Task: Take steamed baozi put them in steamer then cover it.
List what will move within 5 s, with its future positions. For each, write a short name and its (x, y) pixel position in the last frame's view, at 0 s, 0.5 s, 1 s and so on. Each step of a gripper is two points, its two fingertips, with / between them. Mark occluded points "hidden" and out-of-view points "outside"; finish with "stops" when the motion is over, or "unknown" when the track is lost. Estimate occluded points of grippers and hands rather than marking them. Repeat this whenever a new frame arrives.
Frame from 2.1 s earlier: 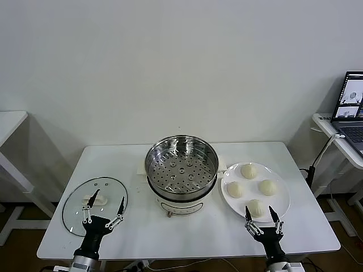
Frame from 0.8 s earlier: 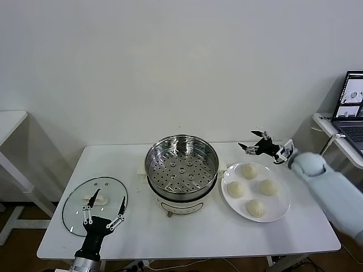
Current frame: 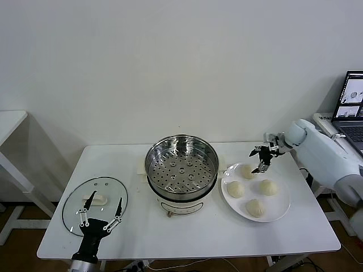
white baozi: (249, 171) (249, 171) (248, 169) (238, 162) (214, 151) (193, 144) (183, 155) (180, 157) stops
robot's left gripper: (94, 191)/(121, 198) (93, 192)/(120, 198) (92, 191)/(119, 198) (90, 191)/(118, 197) (90, 191)/(118, 197) (87, 189)/(116, 195) (83, 186)/(112, 192) (82, 185)/(111, 191) (84, 185)/(113, 191) (86, 186)/(115, 192) (82, 187)/(111, 192)
robot's right gripper: (252, 157)/(255, 174) (251, 162)/(255, 178) (250, 163)/(254, 177) (240, 142)/(248, 156) (205, 125)/(221, 135) (183, 146)/(201, 150) (175, 154)/(192, 156) (171, 154)/(191, 157) (188, 133)/(207, 145) (232, 151)/(241, 169) (237, 175)/(244, 193)

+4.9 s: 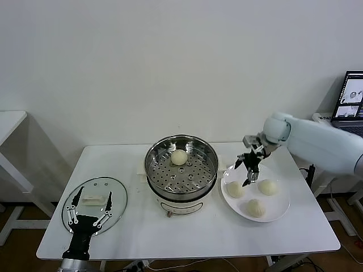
white baozi: (236, 189) (236, 189) (234, 189) (238, 181) (227, 152) (191, 150) (170, 164) (164, 172) stops
robot's right gripper: (238, 172)/(245, 190) (234, 179)/(240, 197) (234, 182)/(239, 197) (238, 172)/(243, 186) (223, 141)/(231, 154) (183, 148)/(191, 161) (165, 161)/(172, 174) (161, 167)/(168, 180) (161, 162)/(170, 180) (210, 147)/(220, 166) (253, 172)/(263, 191)

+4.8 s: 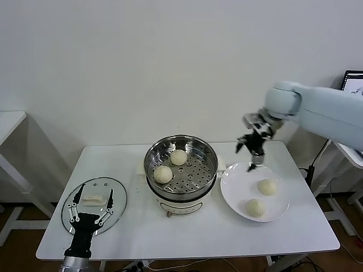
white baozi: (256, 208) (256, 208) (255, 208) (254, 207) (250, 191) (221, 158) (200, 165) (194, 178) (191, 181) (188, 182) (185, 183)
robot's right gripper: (244, 157)/(254, 176) (257, 189)/(267, 208) (256, 197)/(265, 216) (253, 200)/(261, 216) (248, 185)/(256, 199) (213, 147)/(228, 159) (190, 167)/(209, 169) (186, 181)/(204, 178) (183, 185)/(200, 181) (178, 189)/(199, 183) (187, 167)/(210, 166)

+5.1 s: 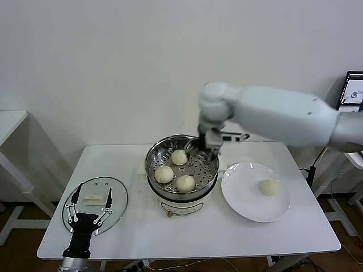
white baozi: (268, 188) (268, 188) (268, 188) (268, 188) (267, 187) (268, 184) (244, 166) (215, 145) (209, 153) (202, 162) (200, 165)
robot's right gripper: (193, 157)/(216, 160) (249, 139)/(263, 157) (270, 164)/(278, 182) (268, 174)/(274, 191) (267, 178)/(273, 196) (268, 179)/(272, 193) (250, 155)/(257, 168) (214, 140)/(222, 153) (198, 150)/(206, 163) (197, 158)/(205, 171) (197, 157)/(207, 173)

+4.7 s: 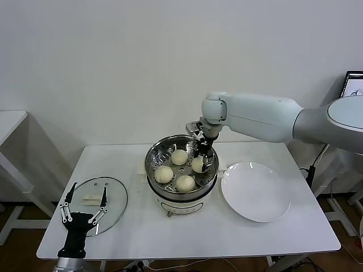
robot's left gripper: (74, 183)/(105, 187) (73, 183)/(105, 187) (72, 179)/(103, 184) (64, 174)/(95, 179) (71, 178)/(95, 187) (81, 191)/(94, 204) (84, 193)/(92, 206) (84, 189)/(92, 201) (86, 183)/(94, 195) (89, 183)/(94, 193) (91, 188)/(93, 191)
robot's right gripper: (198, 159)/(206, 172) (198, 155)/(208, 172) (191, 138)/(199, 159) (215, 90)/(201, 110) (262, 121)/(240, 128) (268, 164)/(246, 166) (266, 178)/(245, 179) (265, 184)/(244, 184) stops

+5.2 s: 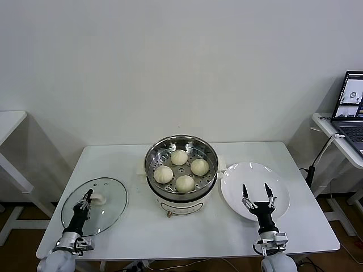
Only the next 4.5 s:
glass lid with white handle: (94, 206) (88, 181) (120, 161) (160, 159) (172, 160) (177, 161) (181, 162) stops
robot's left gripper: (92, 188)/(93, 190) (79, 167)/(80, 169) (105, 137)/(107, 139) (150, 136)/(152, 139) (173, 137)/(174, 139) (180, 139)/(180, 141) (181, 140)/(181, 142) (180, 142)/(180, 145) (179, 141)/(180, 147) (179, 141)/(180, 153)

